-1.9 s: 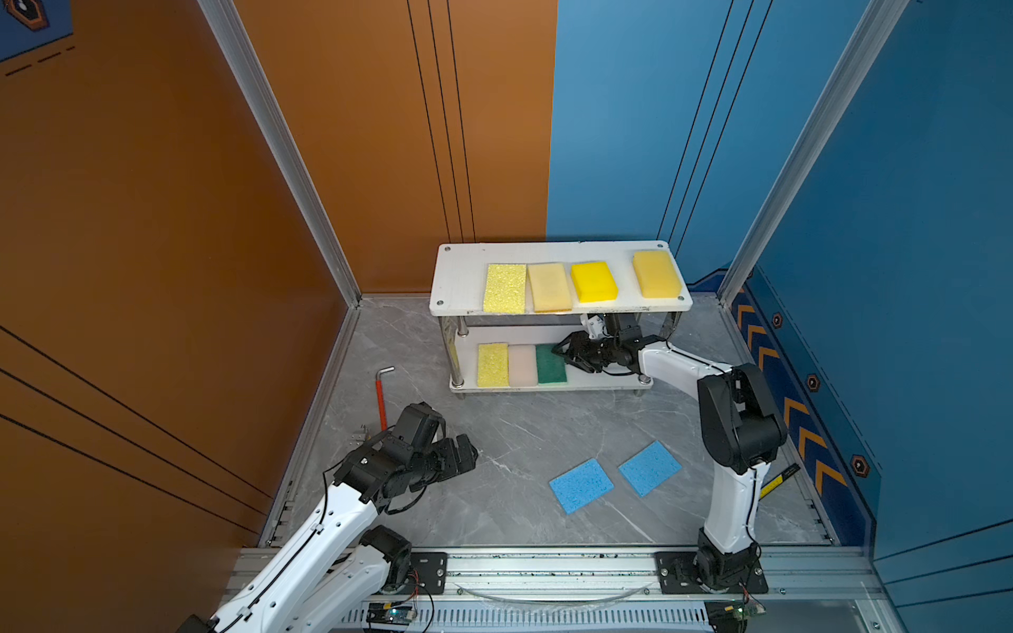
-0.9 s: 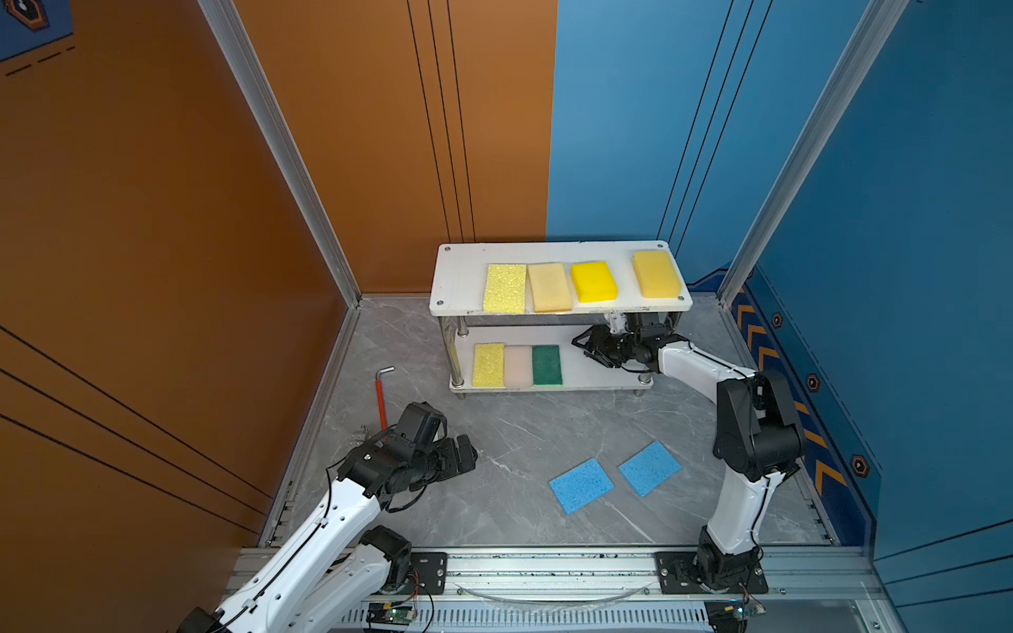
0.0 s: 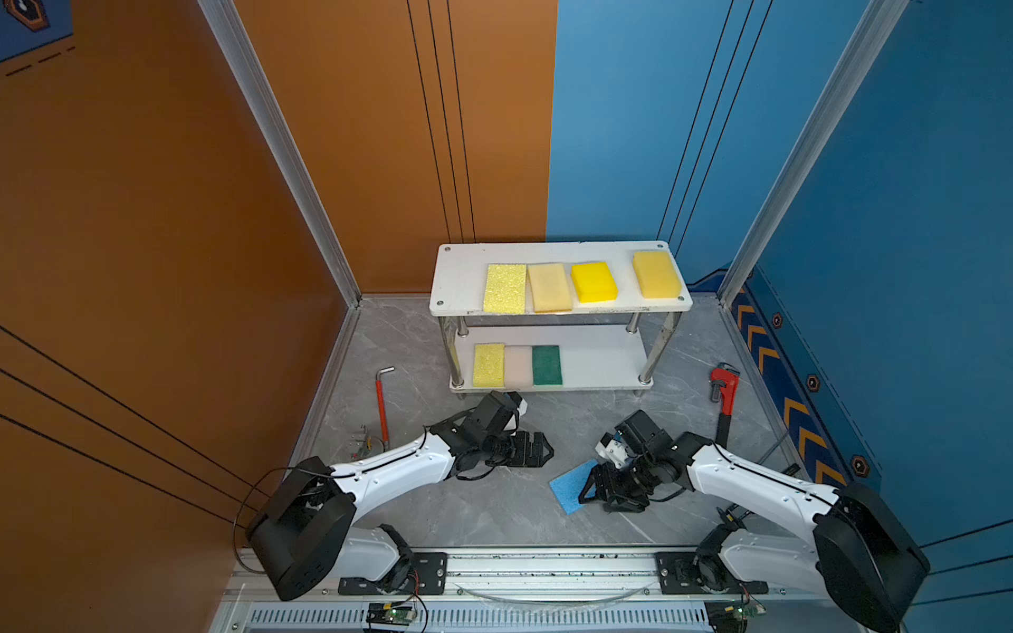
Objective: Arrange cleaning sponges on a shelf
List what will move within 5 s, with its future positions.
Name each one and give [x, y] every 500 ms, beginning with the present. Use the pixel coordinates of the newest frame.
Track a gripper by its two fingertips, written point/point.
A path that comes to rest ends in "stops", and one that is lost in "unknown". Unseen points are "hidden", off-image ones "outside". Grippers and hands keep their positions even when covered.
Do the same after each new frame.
blue sponge: [581, 486] [581, 486] [567, 472] stops
robot's left gripper: [519, 453]/[553, 453] [528, 453]/[561, 451] [520, 455]/[553, 451] [506, 460]/[537, 454] [500, 461]/[532, 454] [491, 459]/[522, 450] [489, 458]/[518, 447] [489, 459]/[519, 450] [494, 467]/[526, 457] [508, 469]/[538, 458] [534, 476]/[562, 471]
robot's right gripper: [580, 501]/[603, 508] [586, 483]/[609, 495] [565, 448]/[587, 459] [552, 439]/[575, 448] [550, 434]/[573, 442] [551, 436]/[577, 444] [557, 420]/[589, 426] [581, 409]/[611, 422] [572, 450]/[603, 457] [565, 449]/[590, 453] [581, 461]/[602, 465]

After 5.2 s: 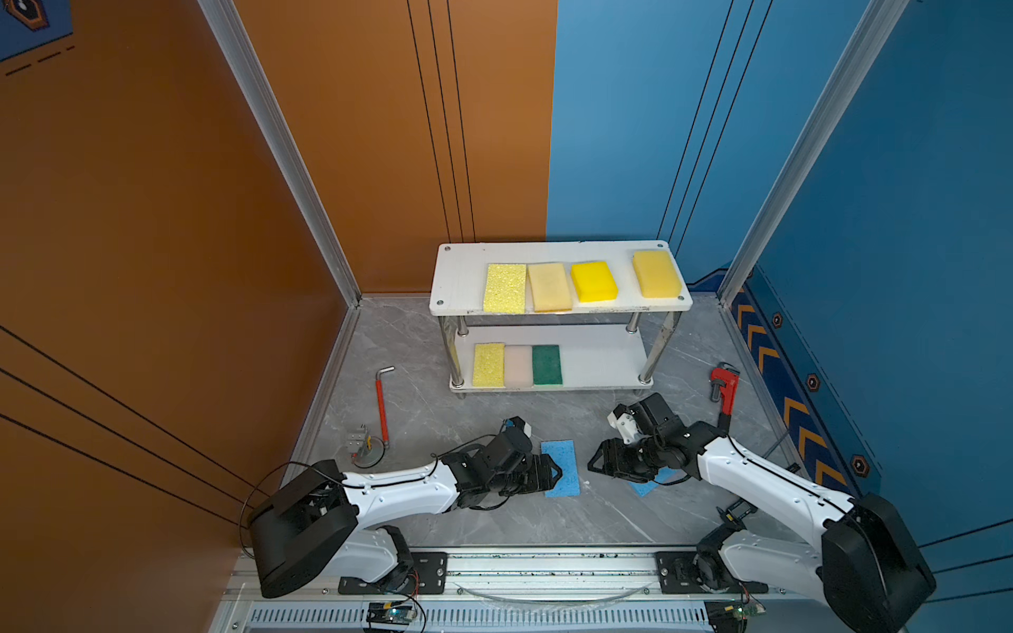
blue sponge: [560, 468] [560, 468] [567, 464] [557, 461] [557, 467] [559, 465] [554, 463] [546, 462] [540, 453] [539, 443] [538, 434]
robot's left gripper: [534, 478]/[562, 473] [543, 479]/[568, 473] [563, 482]/[586, 477] [554, 484]/[574, 479] [547, 490]/[554, 488] [549, 482]/[562, 476] [550, 480]/[559, 474] [545, 477]/[548, 475] [537, 459]/[540, 458] [534, 457]/[537, 455] [535, 447]/[537, 446]
robot's right gripper: [589, 468]/[609, 473] [585, 473]/[602, 478] [581, 475]/[595, 479] [570, 462]/[580, 466] [569, 466]/[578, 470] [577, 462]/[588, 466] [565, 480]/[576, 482] [567, 476]/[582, 479] [580, 449]/[593, 456] [565, 450]/[574, 457] [557, 448]/[564, 453]

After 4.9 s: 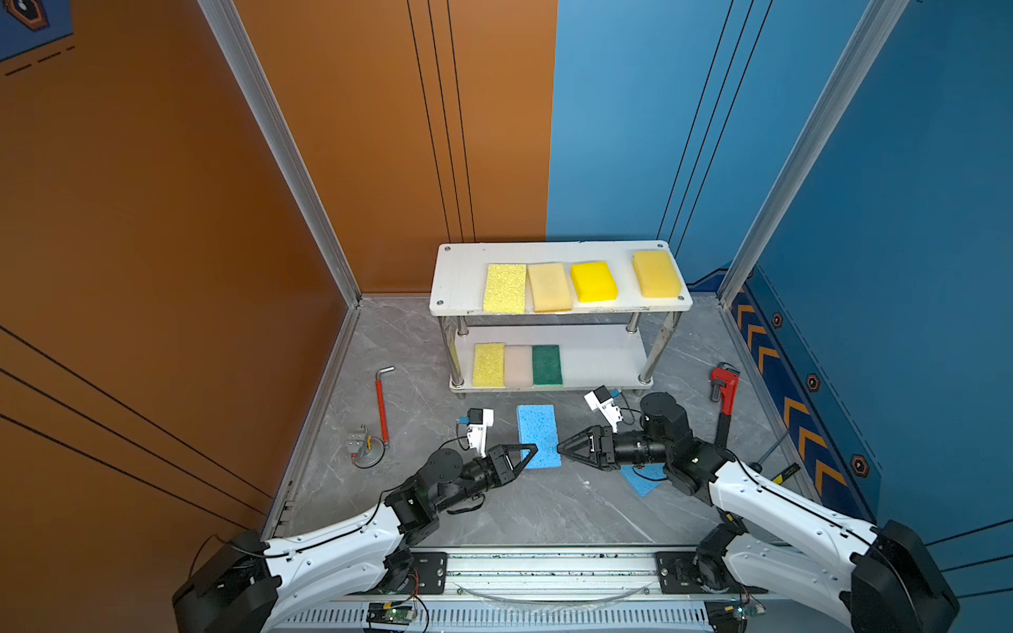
blue sponge: [538, 435] [539, 430] [538, 429] [538, 427] [540, 426] [558, 417] [585, 401] [590, 387] [587, 375] [584, 369] [579, 364]
robot's left gripper: [534, 449]/[536, 448] [536, 441]/[537, 440] [535, 439]/[537, 438] [534, 439]/[536, 438] [528, 439]/[532, 437] [522, 443]/[527, 439] [510, 453]/[517, 449] [505, 470]/[515, 465] [494, 476]/[503, 471] [489, 478]/[498, 471] [485, 480]/[495, 474]
robot's right gripper: [558, 450]/[566, 454] [551, 450]/[555, 453] [548, 448]/[555, 453] [545, 451]/[549, 454] [557, 438]/[558, 439] [570, 431]/[571, 432] [602, 414]/[604, 415] [606, 396]/[607, 397] [598, 388]/[600, 390] [594, 380]/[598, 383] [591, 376]/[595, 380]

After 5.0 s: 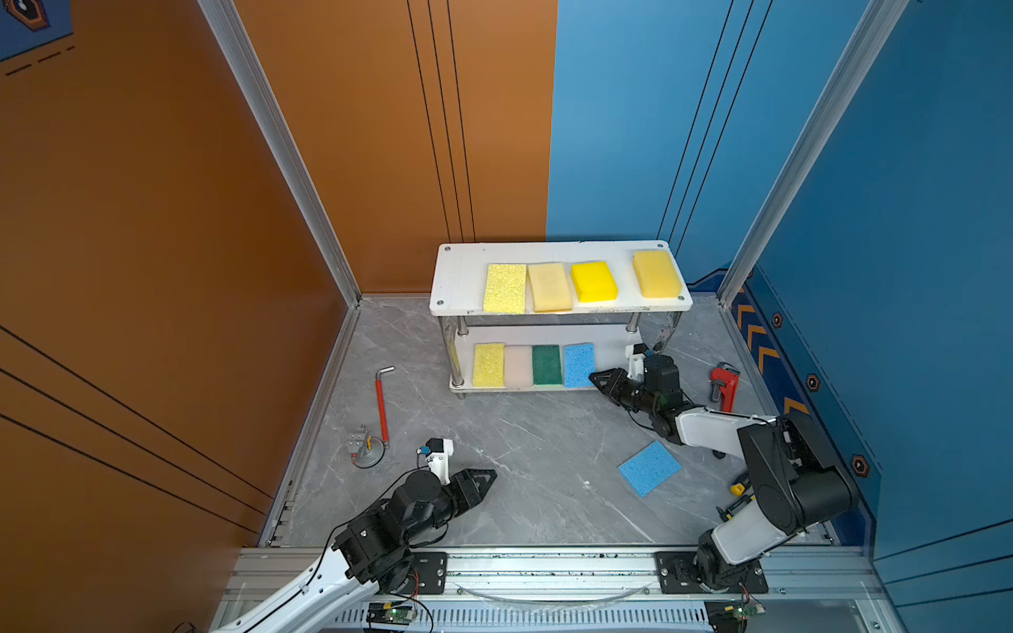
blue sponge: [649, 467] [649, 467] [649, 467] [649, 467] [649, 467] [649, 467] [639, 457] [618, 445] [603, 442] [603, 442] [596, 448]
robot's left gripper: [485, 480]/[495, 474] [484, 482]/[494, 475] [483, 481]/[493, 474] [484, 488]/[499, 480] [526, 474]/[550, 468] [537, 466]/[560, 461] [528, 468]/[551, 462] [532, 460]/[556, 453] [540, 438]/[563, 432] [574, 438]/[597, 434] [586, 455]/[605, 450]
robot's right gripper: [591, 376]/[595, 380] [587, 371]/[596, 379] [593, 370]/[606, 378] [606, 384]/[627, 390] [634, 456]/[668, 477] [635, 467]/[666, 495] [624, 439]/[654, 462] [594, 440]/[626, 451] [596, 435]/[628, 446] [600, 432]/[632, 446] [583, 434]/[613, 445]

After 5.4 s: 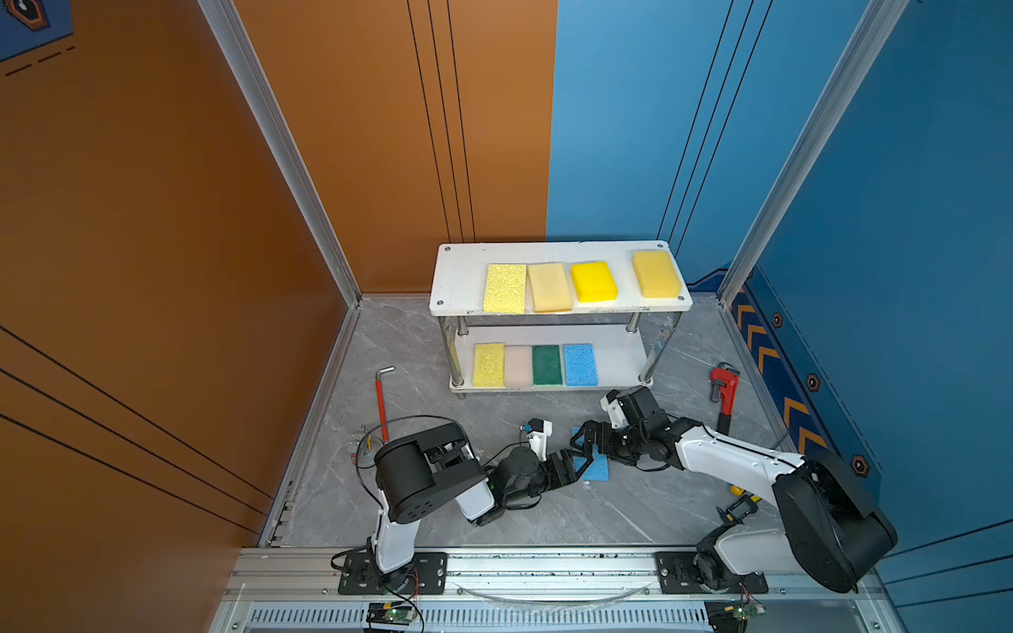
blue sponge: [590, 453] [587, 457] [587, 457] [587, 457] [581, 457] [575, 454] [575, 451] [576, 446] [579, 438] [582, 433] [583, 430]
robot's left gripper: [576, 465]/[592, 459] [566, 470]/[581, 463] [566, 474]/[581, 467] [564, 473]/[583, 469] [564, 470]/[580, 469] [560, 472]/[576, 471] [556, 474]/[573, 473] [548, 463]/[571, 459] [545, 451]/[568, 447] stops
robot's right gripper: [571, 443]/[602, 453] [586, 450]/[613, 463] [585, 455]/[608, 468] [584, 455]/[603, 467] [578, 458]/[594, 466] [581, 457]/[591, 461] [586, 458]/[587, 459] [591, 449]/[592, 449] [594, 442]/[594, 443] stops

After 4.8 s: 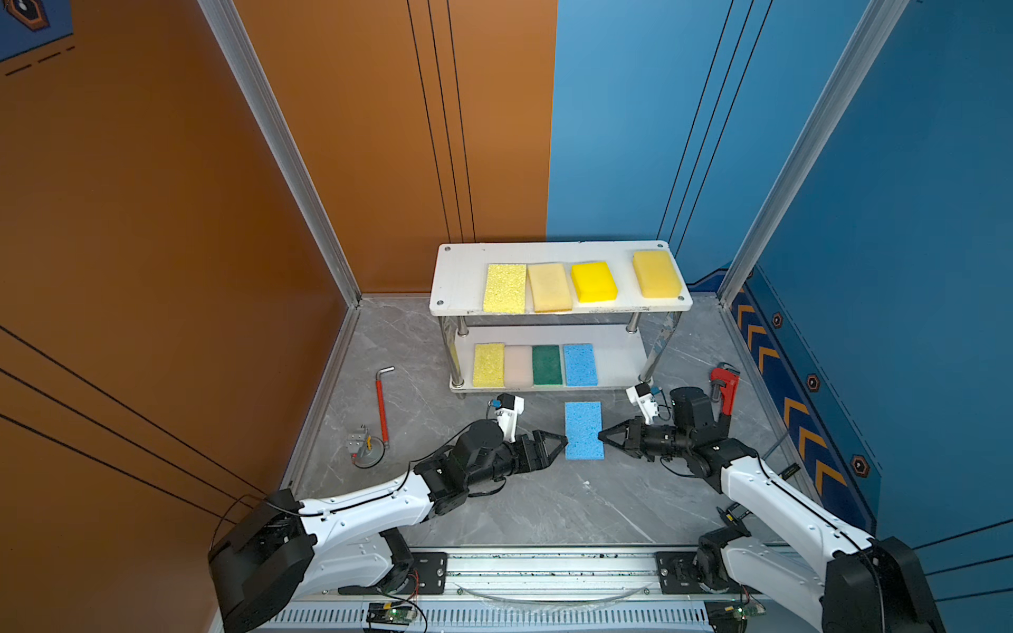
blue sponge: [584, 430] [580, 433] [575, 436] [573, 432] [583, 420] [593, 408] [603, 396] [613, 386] [623, 377] stops
robot's left gripper: [544, 445]/[566, 440] [551, 444]/[570, 439] [559, 439]/[568, 436] [560, 434]/[563, 433] [560, 424]/[562, 423] [560, 423]/[563, 421] [543, 433]/[552, 428] [513, 437]/[523, 433] [500, 445]/[510, 439] [491, 447]/[501, 441] [486, 451]/[496, 445]
robot's right gripper: [599, 436]/[600, 437] [595, 439]/[595, 440] [590, 443]/[591, 443] [588, 439]/[594, 444] [583, 443]/[589, 449] [580, 442]/[581, 444] [607, 417]/[609, 418] [621, 405]/[624, 405] [628, 395]/[630, 396] [621, 391]/[626, 393] [615, 388]/[626, 392]

